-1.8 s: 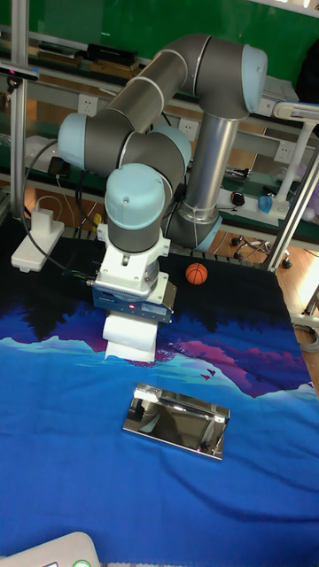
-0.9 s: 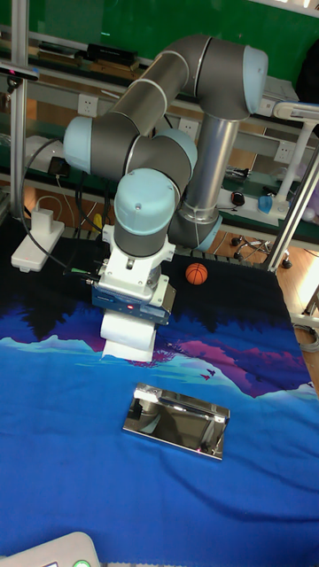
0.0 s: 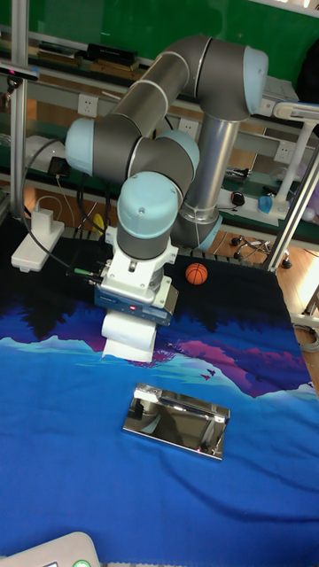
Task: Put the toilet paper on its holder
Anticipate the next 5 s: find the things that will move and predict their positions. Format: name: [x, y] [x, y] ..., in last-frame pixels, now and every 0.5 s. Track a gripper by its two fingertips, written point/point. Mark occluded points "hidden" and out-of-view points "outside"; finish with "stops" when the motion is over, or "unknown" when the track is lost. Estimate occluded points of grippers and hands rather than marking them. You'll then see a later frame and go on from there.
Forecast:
robot gripper: [104, 313]/[156, 325] [105, 310]/[157, 323] [105, 308]/[157, 321] [106, 307]/[158, 320] [106, 306]/[158, 319] [105, 306]/[157, 320] [105, 307]/[157, 320] [105, 310]/[157, 323] [105, 313]/[157, 326] [106, 312]/[158, 326] [107, 310]/[158, 323]

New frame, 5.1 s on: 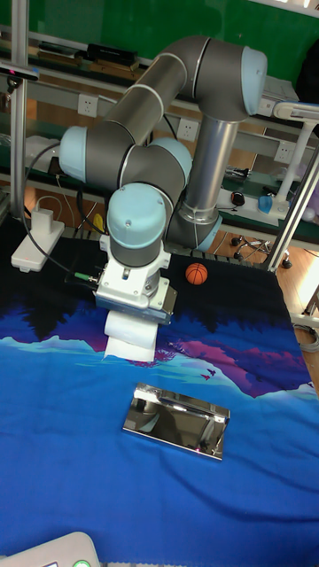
white toilet paper roll: [132, 323] [132, 324] [133, 325] [134, 326] [135, 325] [135, 318] [134, 314] [132, 315] [129, 316] [130, 320] [130, 323]
robot gripper: [107, 310]/[158, 323] [107, 313]/[158, 326] [108, 315]/[159, 329] [109, 318]/[160, 331] [109, 316]/[160, 330] [109, 310]/[161, 325] [108, 306]/[160, 323] [105, 306]/[158, 324] [103, 305]/[156, 326] [103, 309]/[157, 330] [103, 313]/[159, 335]

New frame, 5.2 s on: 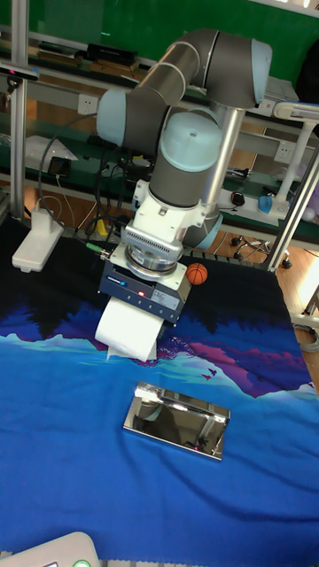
white toilet paper roll: [131, 325] [123, 337] [114, 353] [116, 365] [121, 376] [121, 382] [117, 386] [112, 388] [106, 391] [112, 392] [119, 393]
robot gripper: [103, 315]/[159, 336] [95, 328]/[153, 349] [85, 344]/[145, 364] [86, 355]/[147, 376] [91, 366]/[152, 387] [91, 371]/[152, 394] [87, 373]/[148, 398] [83, 375]/[144, 400] [77, 376]/[139, 402] [83, 377]/[145, 403] [89, 379]/[151, 404]

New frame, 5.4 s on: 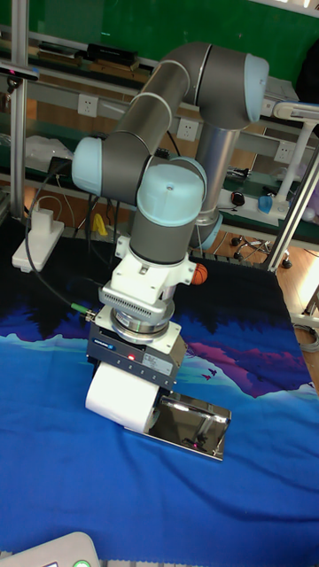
white toilet paper roll: [124, 394] [127, 391] [131, 388] [138, 389] [145, 391] [153, 393] [162, 396] [171, 401] [181, 406] [190, 408] [197, 406]
robot gripper: [94, 380]/[156, 405] [97, 377]/[159, 402] [101, 374]/[163, 399] [108, 375]/[170, 400] [116, 376]/[178, 402] [124, 378]/[185, 405] [131, 381]/[194, 407] [141, 385]/[204, 411] [151, 388]/[215, 415] [160, 390]/[224, 416] [166, 391]/[231, 414]

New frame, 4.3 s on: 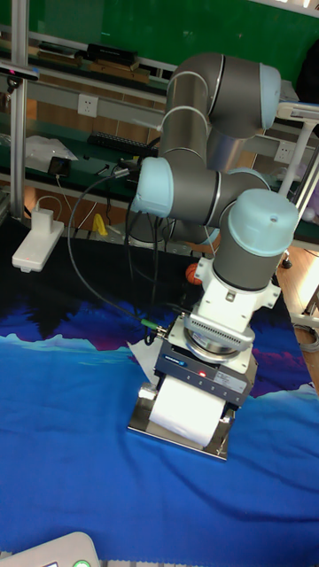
white toilet paper roll: [187, 409] [194, 407] [201, 405] [203, 407] [204, 412] [205, 415] [210, 412] [215, 410] [215, 416] stops
chrome toilet paper holder: [182, 421] [183, 421] [184, 420] [185, 420] [185, 420] [186, 421] [189, 422] [192, 423] [195, 423] stops
robot gripper: [158, 390]/[221, 418] [163, 391]/[228, 415] [169, 391]/[235, 412] [171, 393]/[237, 414] [173, 396]/[238, 419] [175, 398]/[240, 422] [179, 397]/[245, 418] [183, 396]/[250, 413] [183, 394]/[254, 411] [184, 388]/[254, 406] [185, 381]/[255, 399]

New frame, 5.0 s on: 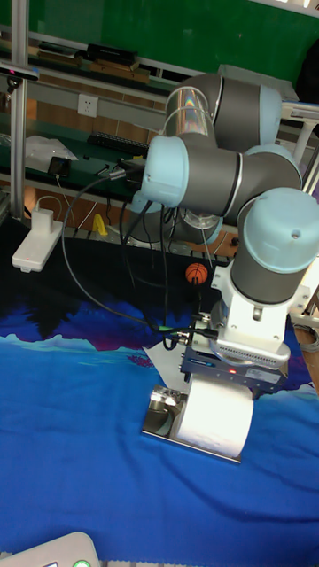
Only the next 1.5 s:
robot gripper: [185, 381]/[255, 399] [165, 377]/[230, 395] [145, 373]/[206, 391] [125, 369]/[181, 387]

